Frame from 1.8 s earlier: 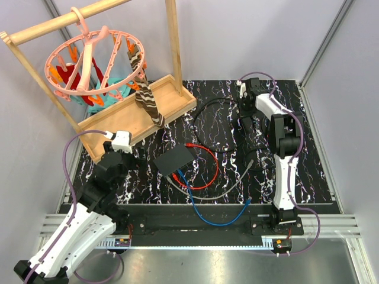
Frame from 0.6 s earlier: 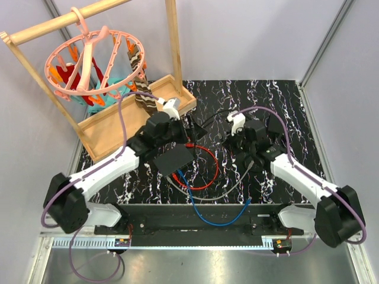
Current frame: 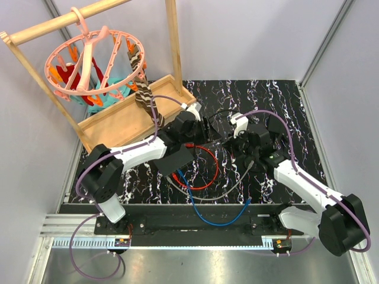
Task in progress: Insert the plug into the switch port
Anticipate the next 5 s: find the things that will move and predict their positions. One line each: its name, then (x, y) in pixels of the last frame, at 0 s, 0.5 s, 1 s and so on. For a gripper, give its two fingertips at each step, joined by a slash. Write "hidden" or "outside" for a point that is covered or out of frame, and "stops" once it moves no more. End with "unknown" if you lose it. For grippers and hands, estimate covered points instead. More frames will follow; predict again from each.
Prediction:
black ethernet cable: (218, 132) (218, 131) (218, 130) (216, 132) (216, 135) (217, 134) (233, 120) (258, 99) (229, 115) (232, 116) (231, 118)
left gripper: (220, 137)/(208, 120) (213, 128)/(206, 118) (206, 118)/(203, 115) (199, 115)/(198, 113) (199, 120)/(197, 117) (194, 124)/(196, 118) (178, 133)/(180, 123) (159, 149)/(153, 133) (157, 158)/(154, 143) (160, 160)/(157, 145) (166, 160)/(164, 142)
right gripper: (223, 145)/(224, 142) (226, 144)/(225, 137) (228, 142)/(226, 132) (219, 134)/(211, 124) (205, 129)/(203, 123) (204, 121)/(204, 118) (230, 100)/(231, 98) (272, 72)/(274, 72) (217, 125)/(218, 123) (194, 168)/(195, 165) (188, 176)/(190, 174)

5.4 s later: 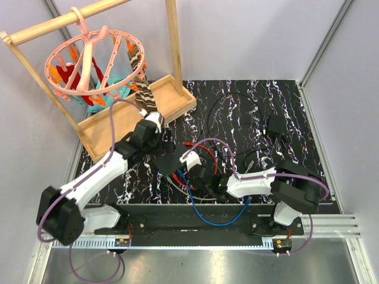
red ethernet cable: (200, 167) (200, 167) (200, 167) (200, 167) (200, 167) (201, 166) (202, 163) (204, 162) (205, 158) stops
blue ethernet cable: (210, 206) (210, 206) (210, 206) (210, 206) (210, 206) (211, 206) (214, 205) (217, 204) (222, 200) stops
grey ethernet cable: (213, 187) (213, 187) (213, 187) (213, 187) (213, 187) (214, 187) (217, 186) (221, 185) (225, 182) stops
left gripper: (171, 151)/(170, 133) (178, 148)/(179, 130) (178, 151)/(183, 133) (178, 151)/(183, 135) (178, 151)/(184, 135) (177, 151)/(182, 135) (175, 152)/(182, 138) (173, 154)/(181, 142) (172, 157)/(180, 144) (173, 157)/(180, 140) (170, 155)/(171, 134)
right gripper: (187, 177)/(189, 175) (185, 176)/(187, 173) (184, 174)/(185, 172) (183, 172)/(185, 170) (182, 171)/(184, 169) (183, 168)/(185, 166) (185, 166)/(187, 163) (186, 164)/(188, 162) (188, 164)/(190, 162) (195, 161)/(194, 152) (216, 172)/(215, 153)

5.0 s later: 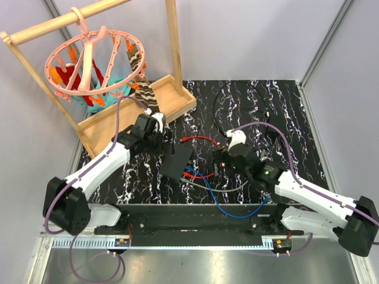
black network switch: (176, 162) (177, 162) (181, 160) (191, 151) (185, 149) stops
red ethernet cable: (205, 157) (205, 157) (206, 154) (211, 145) stops
blue ethernet cable: (224, 199) (224, 199) (226, 197) (233, 191) (231, 188) stops
grey ethernet cable: (227, 181) (227, 181) (231, 178) (242, 168) (239, 166) (239, 166) (239, 166) (239, 166) (239, 167) (240, 169) (240, 170)
black power adapter: (276, 125) (276, 125) (276, 125) (276, 125) (276, 125) (276, 125) (276, 125) (276, 125) (275, 128) (272, 132) (269, 137)
left gripper: (170, 154)/(171, 133) (180, 191)/(189, 166) (195, 191)/(202, 171) (206, 177)/(212, 158) (188, 164)/(193, 143) (156, 149)/(158, 131) (150, 148)/(151, 130) (149, 149)/(151, 131) (150, 149)/(152, 130) (153, 148)/(154, 129) (155, 147)/(156, 128)
right gripper: (216, 172)/(215, 153) (226, 171)/(227, 150) (230, 168)/(233, 146) (244, 159)/(249, 137) (267, 139)/(267, 124) (268, 139)/(266, 127) (266, 141)/(263, 128) (270, 134)/(266, 120) (265, 131)/(261, 117) (251, 145)/(249, 127) (238, 159)/(237, 137)

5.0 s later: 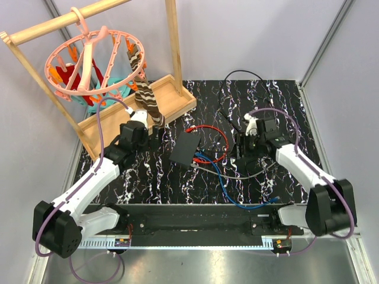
black power adapter: (269, 137) (269, 137) (269, 137) (269, 137) (269, 137) (269, 137) (269, 137) (269, 137) (269, 137) (269, 137) (267, 127)
left gripper: (155, 147)/(156, 128) (155, 147)/(156, 128) (155, 146)/(156, 128) (161, 140)/(159, 120) (171, 128)/(165, 107) (189, 125)/(180, 104) (213, 115)/(196, 98) (218, 124)/(213, 119) (204, 134)/(201, 132) (191, 142)/(189, 140) (184, 135)/(182, 133)
right gripper: (238, 159)/(237, 137) (228, 164)/(227, 144) (233, 158)/(235, 153) (258, 139)/(258, 135) (244, 104)/(244, 101) (232, 122)/(232, 119) (218, 133)/(218, 130) (215, 136)/(215, 134) (240, 137)/(230, 130) (271, 129)/(260, 123) (273, 130)/(259, 122)

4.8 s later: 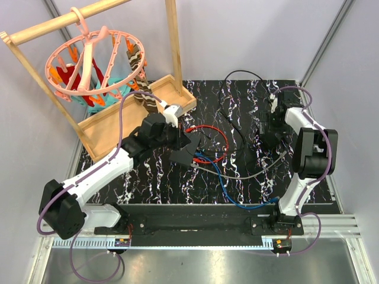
grey ethernet cable: (240, 170) (240, 169) (239, 166) (236, 162) (235, 162) (235, 162) (235, 162) (235, 162) (235, 162) (236, 160) (238, 167)
black power adapter: (269, 137) (264, 111) (246, 84) (183, 132) (163, 152) (155, 163) stops
left gripper: (190, 142)/(188, 140) (173, 124)/(172, 121) (151, 106)/(150, 103) (140, 126)/(139, 123) (138, 141)/(136, 138) (137, 154)/(136, 151) (140, 152)/(139, 149) (141, 147)/(139, 145) (141, 146)/(139, 144) (139, 145)/(137, 143) (137, 144)/(135, 141)
right gripper: (276, 138)/(261, 131) (268, 117)/(256, 105) (247, 95)/(237, 75) (186, 142)/(174, 127) (167, 160)/(154, 147) (162, 170)/(148, 158) (200, 149)/(192, 133) (252, 149)/(246, 137) (262, 151)/(258, 145) (264, 143)/(262, 139) (270, 157)/(267, 152)

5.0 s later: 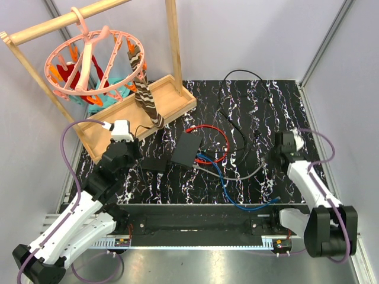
black network switch: (187, 150) (185, 150) (185, 150) (185, 150) (185, 150) (185, 150) (185, 150) (194, 151) (221, 151) (226, 149) (228, 147)
black ethernet cable: (239, 106) (239, 106) (239, 106) (239, 106) (239, 106) (239, 106) (239, 106) (241, 106) (248, 104) (251, 103) (250, 100)
red ethernet cable: (210, 144) (210, 144) (210, 144) (210, 144) (210, 144) (210, 144) (210, 144) (218, 144) (243, 143) (248, 141) (247, 137)
blue ethernet cable: (232, 189) (232, 189) (232, 189) (232, 189) (232, 189) (232, 189) (232, 189) (238, 190) (260, 190) (265, 189) (275, 180)
grey ethernet cable: (237, 167) (242, 167) (241, 168) (241, 168) (240, 169) (240, 169) (240, 169) (249, 170) (274, 166) (278, 164) (280, 154)
left gripper: (137, 144)/(135, 141) (136, 144)/(134, 141) (134, 143)/(132, 141) (132, 142)/(130, 140) (130, 142)/(128, 139) (129, 141)/(127, 139) (129, 141)/(127, 139) (130, 141)/(128, 139) (132, 141)/(130, 139) stops
right gripper: (269, 158)/(268, 154) (273, 149)/(264, 136) (240, 149)/(232, 137) (207, 149)/(200, 137) (182, 154)/(175, 140) (173, 161)/(164, 143) (172, 148)/(165, 129) (181, 154)/(176, 141) (218, 156)/(214, 141) (246, 169)/(240, 150) (264, 166)/(257, 148)

